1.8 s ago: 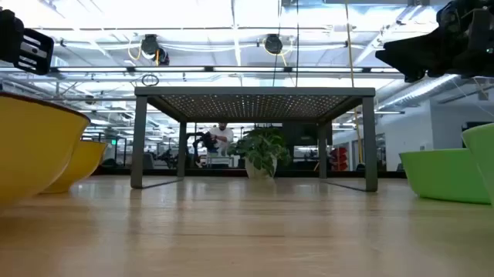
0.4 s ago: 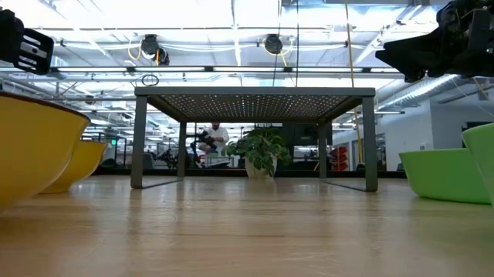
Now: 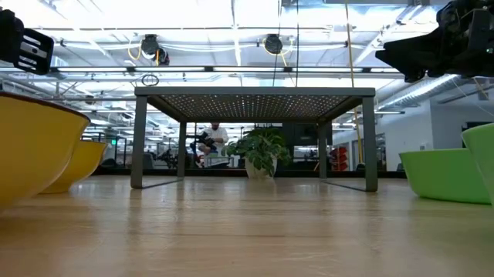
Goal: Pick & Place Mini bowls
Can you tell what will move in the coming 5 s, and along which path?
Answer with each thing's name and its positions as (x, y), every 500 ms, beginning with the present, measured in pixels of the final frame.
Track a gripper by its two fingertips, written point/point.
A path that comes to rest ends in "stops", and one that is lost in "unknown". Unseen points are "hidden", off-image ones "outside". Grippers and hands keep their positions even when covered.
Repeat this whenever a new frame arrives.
robot's right gripper: (387, 59)/(381, 64) (387, 59)/(381, 64) (387, 59)/(381, 64) (387, 59)/(381, 64) (387, 59)/(381, 64) (389, 43)/(382, 50) (390, 34)/(382, 51) (392, 35)/(384, 54) (400, 29)/(389, 45) (410, 8)/(390, 33) outside/(382, 27)

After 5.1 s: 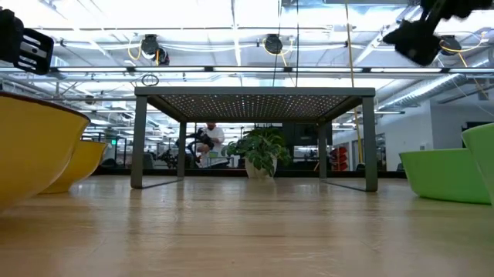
robot's right gripper: outside/(391, 39) outside outside outside outside outside outside outside outside outside outside

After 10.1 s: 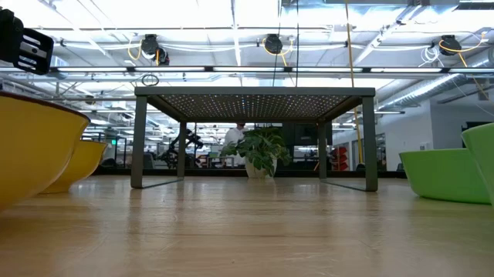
green mini bowl: hidden hidden hidden hidden hidden hidden hidden hidden hidden (492, 23) (475, 23)
robot's right gripper: outside outside outside outside outside outside outside outside outside outside (454, 44)/(454, 44)

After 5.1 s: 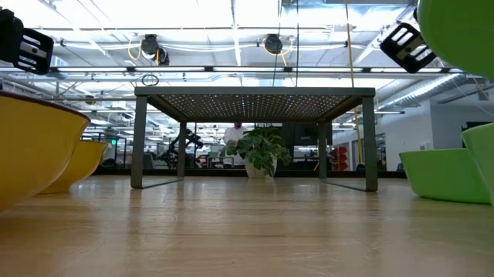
green mini bowl: (471, 23) (434, 15) (396, 11) (342, 11) (298, 14) (272, 15) (260, 15) (265, 19) (270, 24) (280, 32) (296, 67)
robot's right gripper: (447, 44)/(447, 44) (400, 34)/(400, 34) (362, 31)/(362, 31) (328, 22)/(328, 22) (306, 23)/(306, 23) (292, 19)/(292, 19) (286, 16)/(286, 16) (290, 23)/(290, 23) (297, 30)/(297, 30) (302, 23)/(302, 23) (315, 66)/(315, 66)

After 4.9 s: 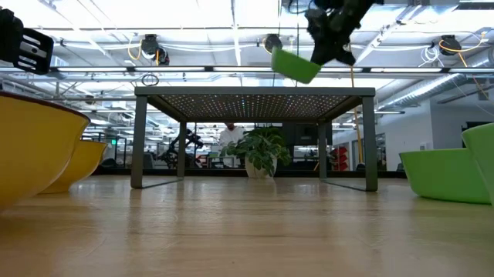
green mini bowl: (296, 66) (299, 72) (307, 81) (311, 86) stops
robot's right gripper: (315, 61)/(315, 61) (318, 73)/(318, 73) (323, 77)/(323, 77) (328, 89)/(328, 89) (317, 85)/(319, 87) (314, 55)/(317, 61) (356, 10)/(353, 21) (425, 45)/(420, 56) (443, 107)/(437, 112) (440, 125)/(435, 130) (445, 140)/(439, 144)

